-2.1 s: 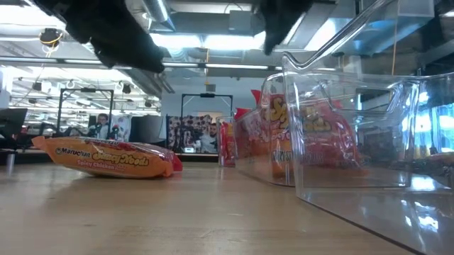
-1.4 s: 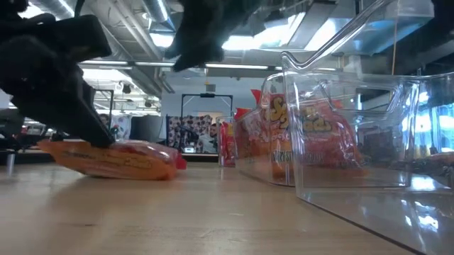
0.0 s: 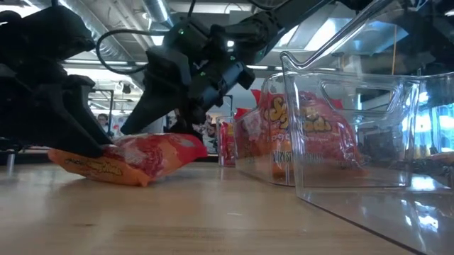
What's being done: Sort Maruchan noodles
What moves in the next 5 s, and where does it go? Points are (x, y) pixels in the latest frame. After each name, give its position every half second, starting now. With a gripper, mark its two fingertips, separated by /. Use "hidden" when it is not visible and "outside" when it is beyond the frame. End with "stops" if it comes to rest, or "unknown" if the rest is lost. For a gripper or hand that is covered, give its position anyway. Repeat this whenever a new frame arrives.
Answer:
orange Maruchan noodle packet: (129, 159) (126, 144) (124, 128) (146, 83) (211, 38) (288, 62) (333, 88) (332, 118) (332, 142) stops
robot's left gripper: (105, 156)/(96, 164) (110, 151)/(103, 158) (97, 128)/(85, 129) (44, 51)/(14, 26) (62, 39)/(38, 13) (89, 47)/(75, 26) (116, 58)/(109, 41) (119, 62)/(114, 46) (121, 61)/(116, 46) (140, 43)/(137, 26) (163, 53)/(161, 32)
robot's right gripper: (120, 128)/(140, 159) (116, 131)/(135, 164) (115, 132)/(122, 145) (140, 63)/(142, 78) outside/(215, 1) (304, 23)/(296, 36) (332, 87)/(322, 92) (330, 121)/(319, 123) (334, 94)/(313, 103) (439, 13)/(398, 46) outside

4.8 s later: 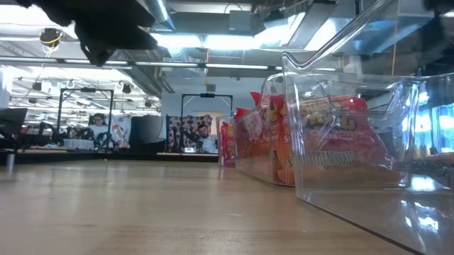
black Fire Noodle packet: hidden hidden hidden hidden hidden hidden (382, 34) (297, 23) (230, 45) (190, 90) (138, 127)
robot's left gripper: (157, 43)/(153, 23) (169, 63)/(168, 44) (173, 66)/(173, 48) (175, 67)/(175, 49) (175, 66)/(176, 48) (183, 60)/(184, 42) (202, 47)/(207, 16) outside (183, 3)/outside (98, 39)/(99, 7) (114, 35)/(116, 7)
robot's right gripper: outside outside outside outside outside outside outside outside outside (182, 31)/(182, 31) (140, 58)/(150, 71)

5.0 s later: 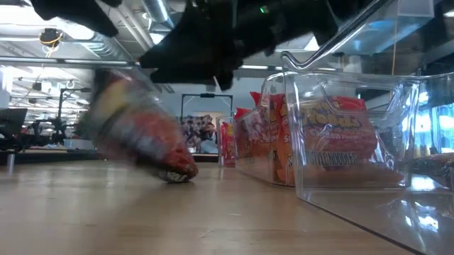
black Fire Noodle packet: (138, 127) (102, 159) (71, 164) (62, 162) (60, 161) (61, 159) (64, 157) (75, 155) (92, 153) (149, 65) (192, 0)
robot's left gripper: (114, 35)/(116, 7) (101, 115)/(99, 110) (47, 149)/(5, 164) (18, 136)/outside (50, 105)/(34, 107) (47, 157)/(27, 169) (58, 168)/(37, 183) (73, 164)/(59, 178) (80, 154)/(66, 166) (40, 108)/outside (40, 98)/outside
robot's right gripper: (140, 58)/(150, 71) (160, 57)/(170, 66) (123, 114)/(138, 119) (134, 135)/(143, 147) (119, 79)/(136, 96) (106, 130)/(124, 151) (98, 128)/(117, 154) (81, 132)/(101, 165) (84, 133)/(91, 147) (135, 65)/(137, 76) outside

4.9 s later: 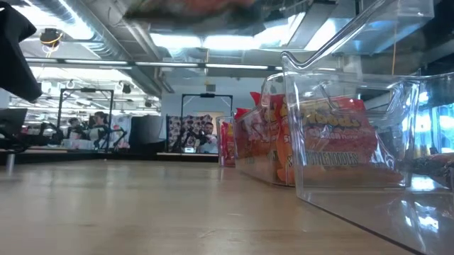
black Fire Noodle packet: (192, 0) hidden hidden hidden (393, 112) (386, 119) stops
robot's left gripper: (36, 96)/outside (55, 100)/(20, 88) (84, 104)/(66, 97) (95, 106)/(83, 100) (95, 106)/(83, 100) (95, 106)/(83, 100) (95, 106)/(83, 100) (95, 106)/(83, 100) (98, 103)/(87, 94) (119, 93)/(117, 70) (127, 64)/(126, 12)
robot's right gripper: outside outside outside/(428, 3) (433, 81)/(406, 85) (421, 130)/(397, 129) (427, 109)/(376, 110) (417, 83)/(366, 87) outside/(398, 22) outside outside outside

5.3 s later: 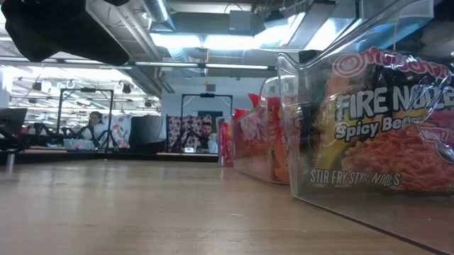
robot's left gripper: (124, 58)/outside (123, 59)/outside (124, 60)/(125, 0) (124, 60)/(125, 1) (125, 59)/(126, 1) (132, 62)/(137, 7) (132, 62)/(137, 7) (137, 64)/(144, 12) (142, 58)/(149, 2) (147, 56)/outside (152, 59)/(163, 6)

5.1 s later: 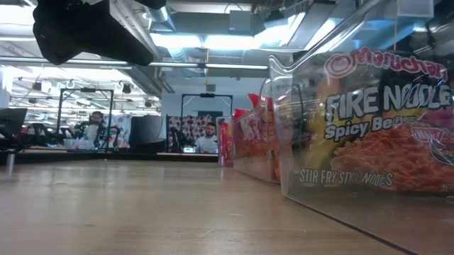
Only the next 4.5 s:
black Fire Noodle packet: hidden hidden hidden hidden (411, 39) (423, 85) (430, 113) (431, 113) stops
robot's left gripper: (152, 59)/(162, 5) (152, 59)/(162, 5) (154, 60)/(163, 9) (169, 62)/(178, 21) (178, 62)/(187, 29) (179, 63)/(188, 30) (179, 63)/(189, 31) (181, 63)/(191, 30) (193, 55)/(207, 17) (224, 54)/(242, 15)
robot's right gripper: outside outside outside outside outside/(424, 9) outside/(427, 121) outside/(422, 99) outside outside outside

